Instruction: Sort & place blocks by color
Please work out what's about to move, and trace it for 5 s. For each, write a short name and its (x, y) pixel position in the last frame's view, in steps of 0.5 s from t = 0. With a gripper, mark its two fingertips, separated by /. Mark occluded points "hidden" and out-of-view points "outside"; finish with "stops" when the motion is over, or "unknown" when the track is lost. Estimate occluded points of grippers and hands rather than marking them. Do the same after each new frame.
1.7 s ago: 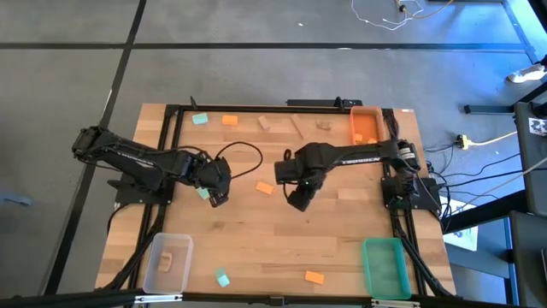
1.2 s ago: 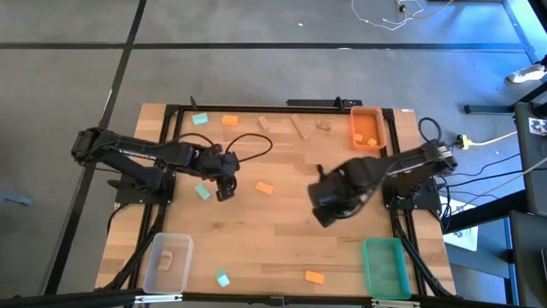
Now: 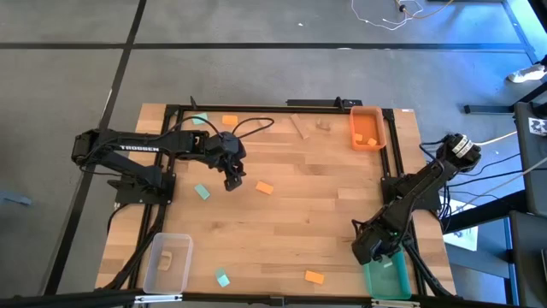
orange block: (264, 187) (264, 187) (264, 187) (264, 187) (264, 187) (264, 187) (264, 187) (268, 186) (283, 177) (284, 181) (286, 185)
robot's left gripper: (243, 166)/(246, 174) (243, 167)/(245, 175) (246, 170)/(245, 180) (259, 180)/(256, 189) (265, 183)/(262, 191) (266, 183)/(263, 191) (265, 185)/(262, 193) (268, 186)/(266, 192) (286, 177)/(283, 182) (287, 184)/(284, 189) (288, 189)/(285, 193)
robot's right gripper: (380, 262)/(387, 259) (376, 265)/(388, 260) (351, 250)/(362, 246) (344, 238)/(355, 234) (344, 238)/(355, 234) (344, 238)/(355, 234) (343, 238)/(355, 234) (336, 228)/(345, 221) (321, 202)/(324, 188) (301, 187)/(304, 174) (293, 195)/(293, 181)

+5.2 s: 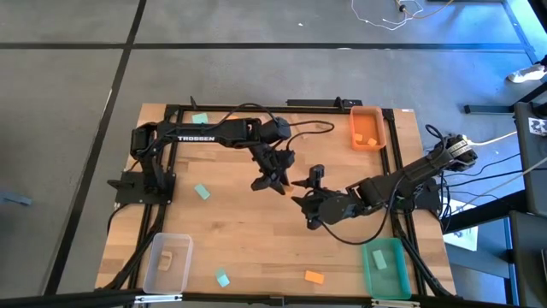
robot's left gripper: (289, 188)/(286, 193) (291, 189)/(288, 194) (293, 189)/(290, 194) (294, 189)/(291, 194) (294, 189)/(291, 193) (293, 190)/(290, 194) (295, 180)/(292, 185) (292, 149)/(291, 155) (274, 121)/(274, 128) (271, 116)/(271, 123) (269, 111)/(270, 118)
robot's right gripper: (291, 197)/(292, 183) (289, 195)/(289, 183) (287, 195)/(287, 184) (287, 194)/(286, 184) (287, 195)/(286, 185) (287, 194)/(286, 191) (290, 193)/(289, 190) (296, 189)/(297, 186) (318, 151)/(320, 149) (365, 130)/(368, 128) (369, 134)/(372, 133)

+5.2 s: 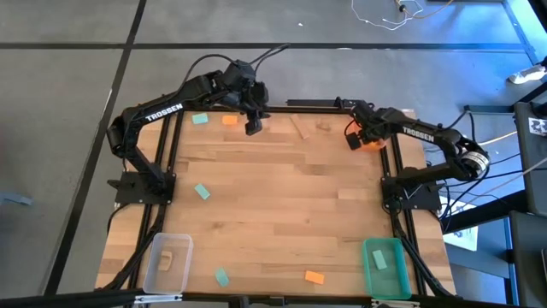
robot's left gripper: (269, 109)/(270, 116) (269, 108)/(270, 115) (265, 108)/(267, 115) (258, 112)/(259, 118) (259, 117)/(259, 123) (256, 129)/(254, 135) stops
robot's right gripper: (367, 137)/(370, 136) (364, 142)/(370, 140) (342, 138)/(348, 134) (330, 175)/(331, 170) (332, 226)/(331, 219) (336, 253)/(339, 247) (334, 267)/(335, 258) (317, 280)/(317, 271) (315, 280)/(315, 270) (314, 277)/(314, 273) (313, 278)/(314, 268)

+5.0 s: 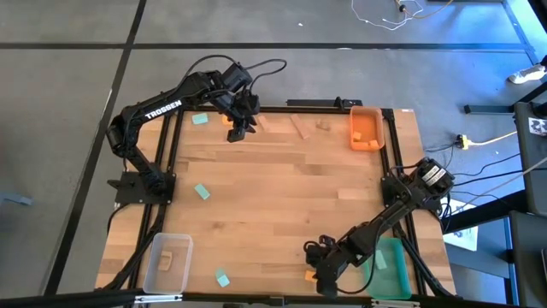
orange block: (315, 277) (315, 277) (313, 274) (311, 270) (310, 268) (306, 269) hidden hidden hidden (305, 270) (305, 270)
robot's right gripper: (313, 278)/(314, 268) (313, 280)/(314, 267) (315, 282)/(316, 269) (318, 272)/(320, 260) (316, 268)/(318, 256) (311, 272)/(312, 260) (308, 272)/(311, 261) (289, 275)/(296, 269) (285, 275)/(293, 271) (303, 266)/(314, 260) (298, 271)/(308, 265)

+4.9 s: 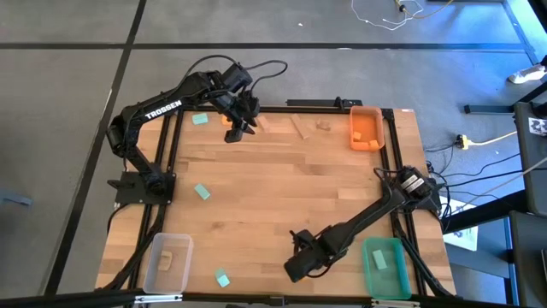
orange block: (305, 270) hidden hidden hidden hidden (305, 270) (305, 268) (308, 250) (314, 225) (324, 192) (336, 150)
robot's left gripper: (256, 127)/(255, 133) (257, 127)/(255, 133) (257, 127)/(255, 133) (257, 127)/(255, 133) (257, 127)/(255, 133) (257, 127)/(255, 133) (257, 127)/(255, 133) (257, 127)/(255, 133) (257, 127)/(255, 133) (252, 128)/(250, 134) (244, 119)/(243, 125)
robot's right gripper: (300, 269)/(310, 263) (300, 274)/(309, 267) (299, 272)/(309, 266) (298, 270)/(308, 264) (299, 267)/(309, 262) (301, 264)/(308, 262) (301, 260)/(307, 258) (304, 246)/(310, 243) (314, 230)/(320, 227) (312, 192)/(318, 189) (318, 143)/(324, 140)

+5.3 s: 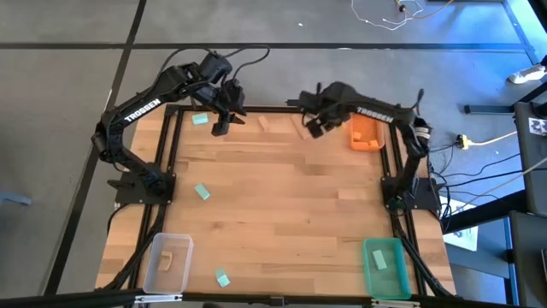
orange block: (344, 125) (359, 132) (365, 133) stops
robot's left gripper: (246, 116)/(245, 122) (251, 108)/(251, 115) (251, 105)/(251, 112) (249, 102)/(250, 109) (243, 98)/(245, 105) (215, 123)/(217, 129) (194, 164)/(199, 168) (216, 166)/(220, 169) (226, 158)/(230, 162) stops
robot's right gripper: (333, 123)/(339, 119) (369, 128)/(375, 125) (366, 134)/(372, 131) (363, 134)/(371, 131) (356, 130)/(364, 127) (336, 116)/(341, 111) (327, 123)/(330, 117) (327, 123)/(330, 117) (322, 126)/(327, 121) (322, 124)/(324, 122) (321, 121)/(329, 117)

